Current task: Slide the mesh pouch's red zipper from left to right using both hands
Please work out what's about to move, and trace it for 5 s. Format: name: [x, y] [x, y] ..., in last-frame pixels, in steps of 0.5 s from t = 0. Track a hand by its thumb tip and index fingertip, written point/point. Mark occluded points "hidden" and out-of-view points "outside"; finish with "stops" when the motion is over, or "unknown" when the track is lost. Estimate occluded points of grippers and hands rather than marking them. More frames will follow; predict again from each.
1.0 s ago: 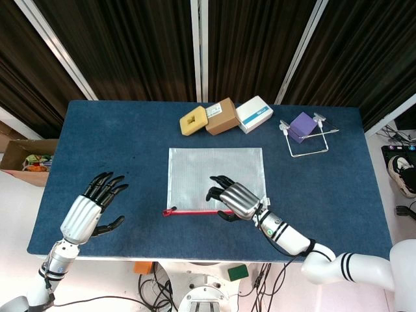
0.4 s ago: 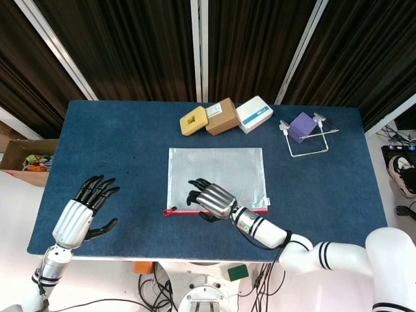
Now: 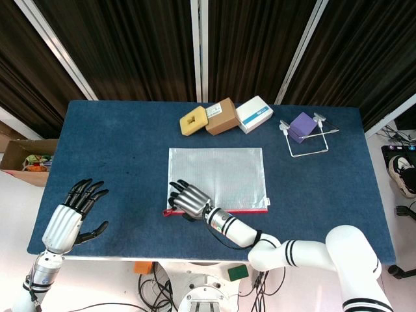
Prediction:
left robot hand: [107, 222]/[109, 190] [104, 222]/[104, 190] [102, 223]/[101, 191] [100, 224]/[99, 192] [104, 219]/[103, 187] [138, 205]/[144, 182] [167, 204]/[173, 179] [175, 209]/[185, 176] [179, 210]/[189, 177] [178, 205]/[186, 179] [176, 205]/[183, 181]
right robot hand: [181, 214]/[173, 209] [173, 213]/[166, 208] [169, 214]/[161, 209] [166, 214]/[160, 210] [169, 212]/[164, 210] [172, 207]/[166, 206] [175, 200]/[170, 198] [174, 198]/[169, 195] [174, 198]/[169, 196] [177, 201]/[173, 198] [177, 201]/[172, 197]

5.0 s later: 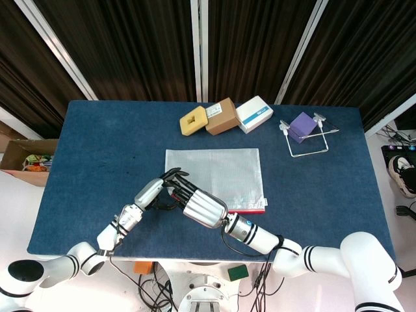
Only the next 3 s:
mesh pouch with red zipper: [214, 179] [212, 179] [208, 178] [201, 176] [202, 176] [198, 181] [198, 181]
left robot hand: [176, 205]/[183, 181] [175, 198]/[177, 183] [168, 191]/[169, 186] [155, 188]/[156, 184] [151, 190]/[151, 185] [149, 202]/[153, 174] [76, 198]/[73, 165]
right robot hand: [177, 201]/[172, 197] [182, 203]/[178, 199] [197, 206]/[193, 204] [241, 212]/[238, 209] [265, 215]/[262, 211] [276, 220]/[255, 190] [329, 202]/[330, 162]

